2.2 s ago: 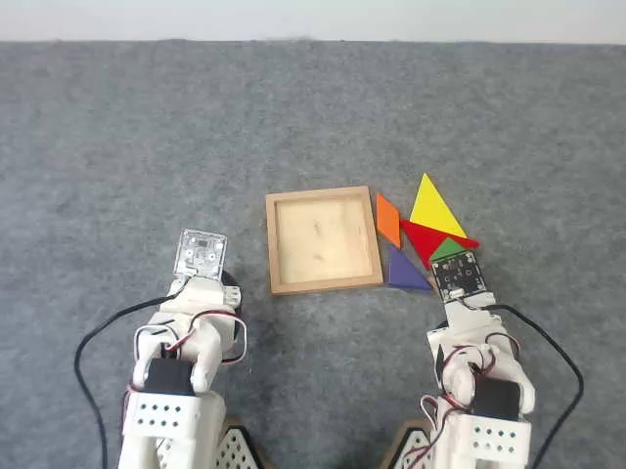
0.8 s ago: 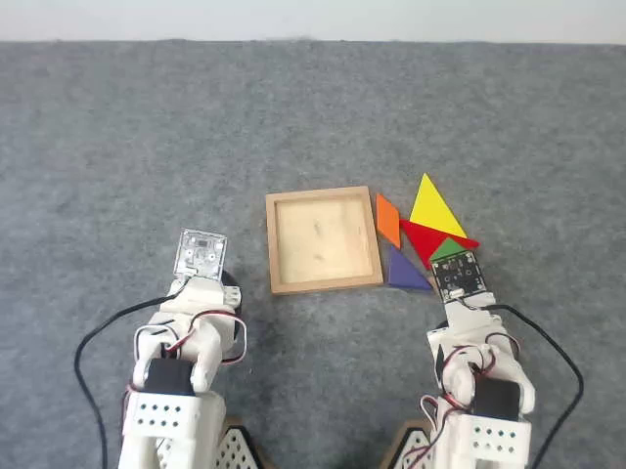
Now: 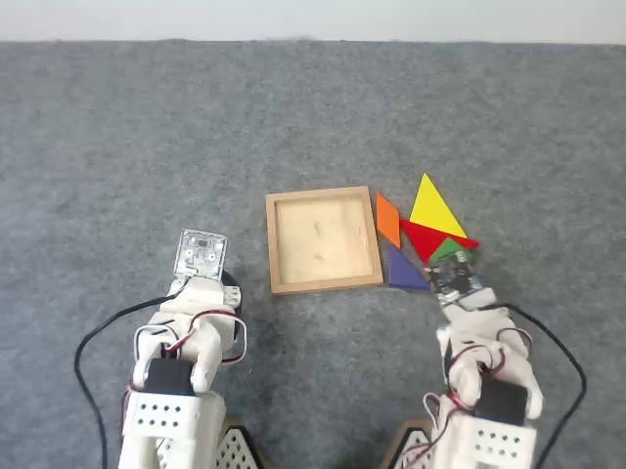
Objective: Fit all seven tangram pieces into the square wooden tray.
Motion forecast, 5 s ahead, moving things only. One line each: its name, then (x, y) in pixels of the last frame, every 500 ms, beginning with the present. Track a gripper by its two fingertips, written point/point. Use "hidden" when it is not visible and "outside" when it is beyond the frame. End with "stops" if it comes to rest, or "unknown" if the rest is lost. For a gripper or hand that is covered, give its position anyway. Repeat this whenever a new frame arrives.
red large triangle: (435, 243) (435, 243) (435, 243) (435, 243) (436, 244) (435, 249) (433, 256) (431, 262) (432, 266) (446, 271) (456, 273)
green square: (451, 258) (451, 258) (451, 258) (451, 258) (453, 260) hidden hidden hidden (449, 282) (458, 286) (465, 288)
blue small triangle: hidden hidden (471, 282) (471, 282) (473, 283) (473, 286) (473, 289) (472, 292) (474, 293) (476, 301) hidden
tan small triangle: (446, 287) (446, 287) (446, 287) (446, 287) (446, 287) (446, 290) (445, 294) (444, 298) (444, 301) stops
right gripper: (454, 311)/(464, 307) (442, 276)/(453, 271) (431, 241)/(442, 235) (424, 249)/(442, 234) (425, 262)/(452, 242) (427, 270)/(456, 247) (427, 278)/(451, 250) (427, 284)/(447, 252) (432, 279)/(451, 251) (449, 261)/(468, 246) (451, 259)/(471, 249)

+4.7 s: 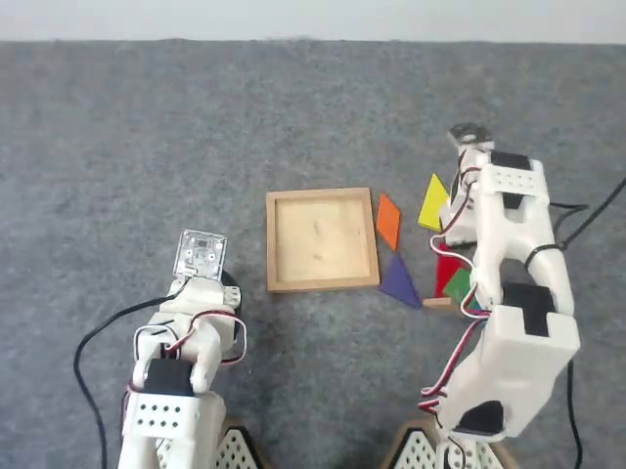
red large triangle: (456, 273) (456, 273) (469, 273) (481, 273) (490, 277) (490, 278) (488, 278) hidden hidden (488, 278) (488, 278)
green square: (465, 288) (465, 288) hidden hidden (498, 293) (507, 299) (525, 331) stops
tan small triangle: (444, 305) (444, 305) (444, 312) (443, 318) stops
right gripper: (458, 251)/(478, 242) (447, 264)/(466, 254) (451, 269)/(469, 259) (463, 269)/(481, 260) (494, 265)/(513, 261) (521, 279)/(540, 278) (573, 311)/(591, 315) (481, 294)/(501, 282) (461, 290)/(485, 272) (467, 295)/(494, 275) (466, 291)/(494, 274)

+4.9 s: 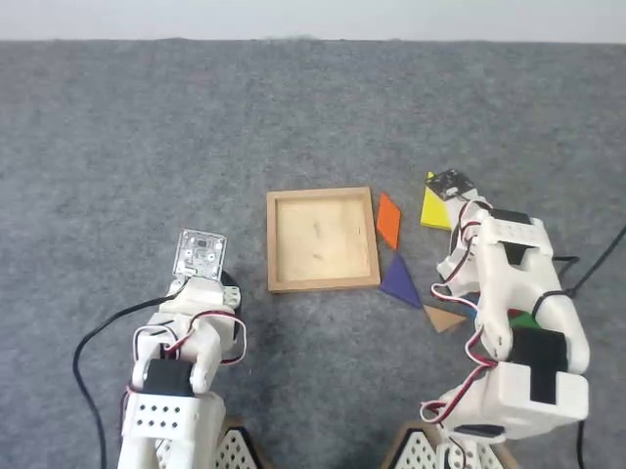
red large triangle: (488, 278) (488, 278) (488, 278) (490, 279) (497, 279) (498, 279) hidden (498, 279) (498, 279) (499, 278) (502, 275)
right gripper: (467, 293)/(494, 275) (466, 281)/(496, 271) (468, 277)/(496, 266) (474, 267)/(501, 257) (493, 235)/(521, 233) (494, 239)/(523, 233) (467, 286)/(499, 270) (465, 294)/(502, 277) (468, 293)/(505, 277) (469, 291)/(506, 276) (475, 285)/(510, 273)

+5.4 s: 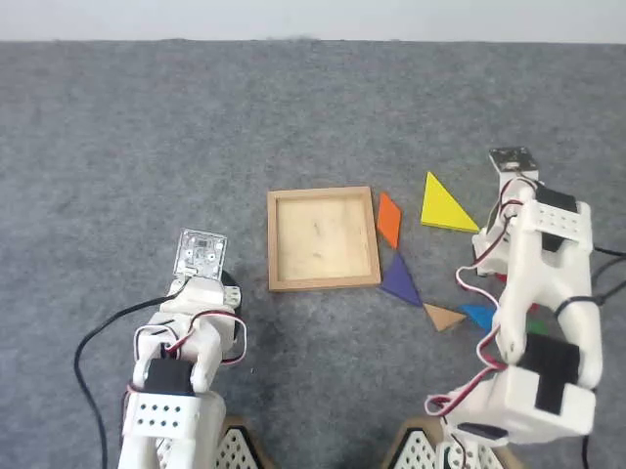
red large triangle: (514, 267) hidden (339, 211) (323, 209) (318, 212) (314, 215) (312, 216) (312, 216) (312, 216) (315, 215) (322, 211)
right gripper: (493, 271)/(523, 264) (419, 240)/(448, 229) (322, 221)/(348, 205) (310, 224)/(327, 198) (313, 231)/(318, 199) (326, 217)/(334, 188) (347, 203)/(362, 182) (353, 214)/(367, 202) (324, 235)/(334, 227) (312, 235)/(320, 229) (344, 221)/(353, 215)

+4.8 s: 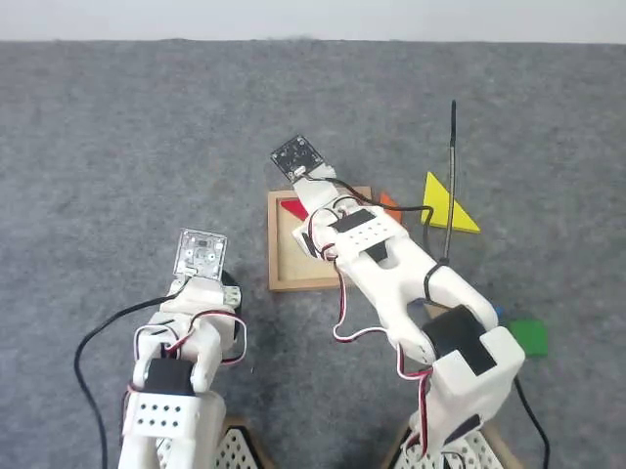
yellow large triangle: (443, 210) hidden (443, 210) (443, 210) (443, 210) (443, 210) (444, 210) (446, 209) (442, 209) (411, 209) (388, 219)
right gripper: (320, 229)/(328, 223) (381, 209)/(391, 204) (439, 206)/(457, 192) (432, 211)/(455, 194) (425, 215)/(453, 195) (420, 219)/(451, 197) (422, 219)/(450, 197) (424, 217)/(453, 196) (419, 216)/(448, 195) (390, 216)/(417, 195) (363, 225)/(393, 206)

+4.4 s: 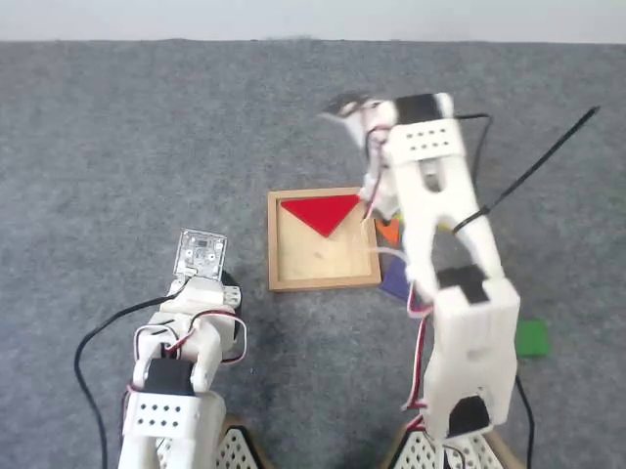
yellow large triangle: (416, 207) (393, 217) (370, 227) (351, 234) stops
right gripper: (395, 214)/(422, 192) (369, 223)/(398, 204) (342, 233)/(375, 216) (321, 240)/(356, 225) (321, 236)/(357, 220) (331, 223)/(360, 210) (350, 228)/(366, 220) (358, 250)/(368, 245) (350, 253)/(360, 248) (351, 248)/(361, 243) (365, 228)/(375, 224)

